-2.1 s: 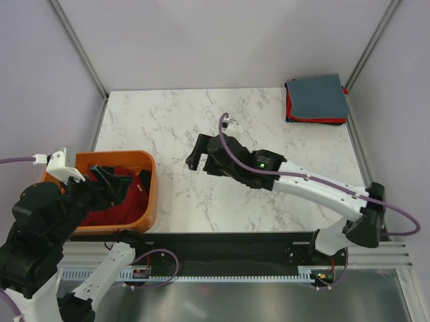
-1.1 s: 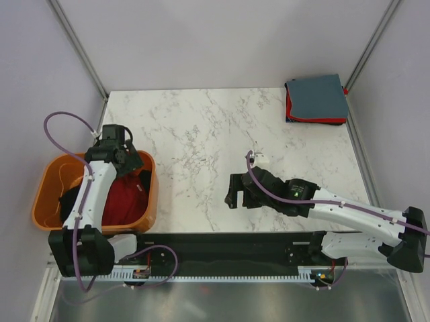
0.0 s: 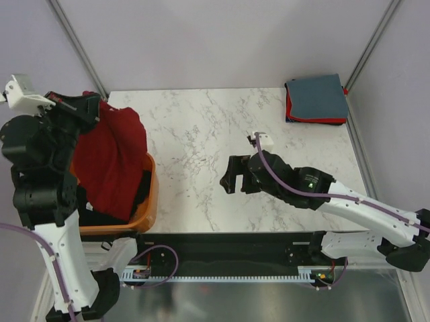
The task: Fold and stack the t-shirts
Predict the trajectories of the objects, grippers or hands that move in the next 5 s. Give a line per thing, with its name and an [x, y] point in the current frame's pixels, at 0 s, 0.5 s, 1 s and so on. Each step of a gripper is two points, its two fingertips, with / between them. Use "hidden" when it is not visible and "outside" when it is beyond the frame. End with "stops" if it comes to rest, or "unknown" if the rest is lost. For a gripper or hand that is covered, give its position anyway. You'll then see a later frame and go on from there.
dark red t-shirt: [110, 161] [182, 134] [233, 168] [220, 181] [207, 166] [200, 164] [200, 164] [200, 164] [202, 160] [229, 146] [257, 164]
robot's left gripper: [98, 91]/[98, 91] [176, 34]/[176, 34] [323, 130]/[323, 130] [299, 168]/[314, 165] [243, 109]/[258, 101] [227, 120]/[247, 117] [188, 131]/[210, 132] [178, 131]/[202, 131] [157, 147]/[182, 146] [158, 148]/[182, 146] [186, 170]/[207, 172]
robot's right gripper: [222, 181]/[245, 178] [290, 144]/[310, 150] [316, 150]/[337, 163] [273, 185]/[299, 191] [238, 215]/[261, 215] [234, 211]/[256, 210] [238, 194]/[258, 195] [234, 193]/[244, 193] [228, 174]/[228, 174] [327, 87]/[327, 87] [307, 144]/[307, 144]

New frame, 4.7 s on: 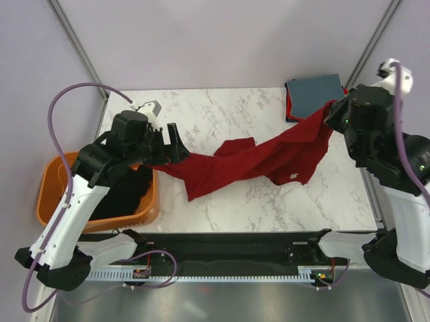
dark red t-shirt: [259, 158] [255, 170] [254, 174] [254, 174] [254, 174] [254, 174] [254, 173] [251, 174] [274, 167] [282, 189] [256, 188]
robot's left gripper: [166, 155]/[189, 153] [193, 199]/[211, 202] [197, 214]/[214, 214] [208, 214]/[217, 214] [212, 210]/[220, 210] [212, 210]/[220, 210] [217, 206]/[217, 206] [215, 172]/[215, 172] [173, 133]/[173, 133] [111, 126]/[111, 126] [178, 100]/[178, 100]
robot's right gripper: [334, 104]/[334, 104] [304, 163]/[304, 163] [293, 175]/[293, 175] [291, 180]/[291, 180] [290, 180]/[290, 180] [289, 182]/[289, 182] [290, 183]/[290, 183] [306, 157]/[306, 157] [413, 127]/[413, 127] outside [325, 63]/[325, 63]

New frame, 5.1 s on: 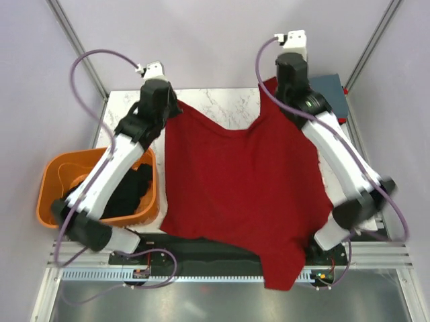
orange plastic bin: [98, 187] [102, 184] [102, 184] [102, 183] [101, 178] [105, 128] [105, 125] [106, 123] [107, 111] stops
black t-shirt: [105, 193] [107, 190] [107, 190] [107, 189] [106, 185] [109, 129] [110, 126] [110, 125] [112, 114] stops
robot's left gripper: [174, 101]/[174, 101] [170, 117]/[187, 109] [179, 155]/[198, 151] [173, 204]/[173, 204] [170, 200]/[170, 200] [156, 140]/[163, 134] [145, 177]/[158, 169] [118, 182]/[126, 172] [126, 153]/[132, 144] [160, 167]/[170, 159] [188, 148]/[199, 142]
robot's right gripper: [300, 70]/[300, 70] [282, 105]/[304, 103] [270, 161]/[291, 165] [267, 162]/[288, 167] [267, 171]/[288, 175] [270, 174]/[291, 178] [270, 177]/[291, 181] [270, 180]/[291, 184] [268, 182]/[289, 186] [269, 175]/[291, 180] [269, 149]/[289, 153]

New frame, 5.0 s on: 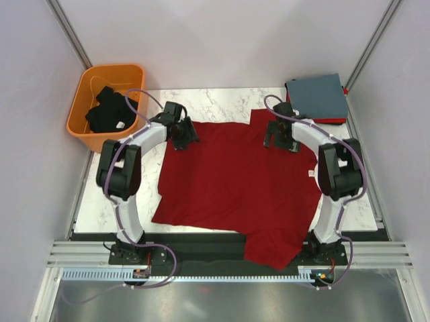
dark red t-shirt: [241, 181] [232, 168] [228, 161] [228, 161] [228, 161] [228, 161] [228, 161] [228, 159] [225, 152] [225, 142] [227, 140]
robot's left gripper: [188, 148]/[199, 142] [173, 136]/[183, 129] [170, 139]/[182, 130] [148, 184]/[160, 174] [146, 212]/[152, 201] [147, 200]/[147, 200] [148, 194]/[148, 194] [148, 195]/[148, 195] [142, 179]/[142, 179] [142, 159]/[142, 159] [148, 146]/[148, 146]
robot's right gripper: [269, 148]/[289, 152] [254, 125]/[273, 128] [241, 117]/[260, 118] [256, 152]/[280, 155] [268, 197]/[290, 204] [271, 208]/[294, 216] [262, 227]/[280, 231] [269, 228]/[269, 228] [266, 194]/[266, 194] [278, 159]/[278, 159] [283, 140]/[283, 140]

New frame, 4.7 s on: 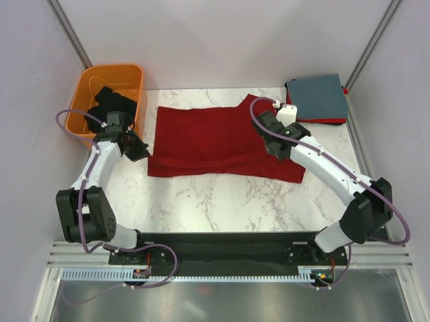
dark red t-shirt: [226, 141] [227, 139] [228, 138] [228, 138] [228, 138] [228, 139] [231, 148] [232, 165] [232, 169] stops
robot's left gripper: [148, 154]/[148, 154] [149, 140]/[151, 138] [149, 143]/[164, 132] [147, 182]/[161, 171] [149, 178]/[161, 168] [156, 166]/[156, 166] [148, 153]/[148, 153] [150, 192]/[150, 192] [143, 203]/[155, 185] [139, 186]/[157, 173] [140, 183]/[157, 172]
robot's right gripper: [282, 149]/[282, 149] [279, 135]/[279, 135] [281, 140]/[302, 145] [284, 175]/[301, 183] [289, 172]/[304, 179] [299, 174]/[299, 174] [321, 158]/[321, 158] [313, 185]/[313, 185] [303, 191]/[315, 211] [287, 134]/[308, 146] [263, 99]/[282, 102]

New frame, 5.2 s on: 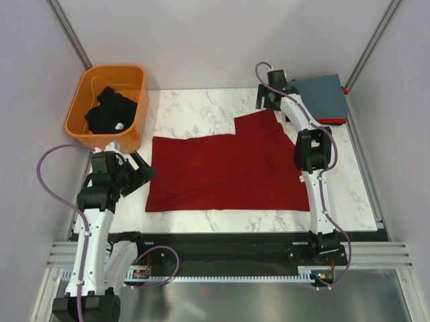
dark red t-shirt: [232, 169] [232, 169] [233, 169] [233, 168] [230, 174] [230, 174] [230, 174] [230, 174] [230, 180] [232, 183] [232, 184]
robot's left gripper: [139, 183]/[156, 171] [139, 183]/[155, 172] [138, 182]/[155, 171] [145, 139]/[161, 130] [163, 133]/[178, 127] [154, 142]/[168, 136] [161, 140]/[167, 137] [167, 140]/[167, 140] [161, 147]/[161, 147] [158, 170]/[158, 170] [141, 185]/[161, 177]
robot's right gripper: [261, 108]/[278, 109] [263, 108]/[274, 109] [267, 111]/[267, 111] [279, 104]/[279, 104] [288, 134]/[288, 134] [286, 142]/[286, 142] [285, 144]/[285, 144] [285, 134]/[285, 134] [293, 141]/[293, 141] [297, 162]/[297, 162] [293, 175]/[308, 183]

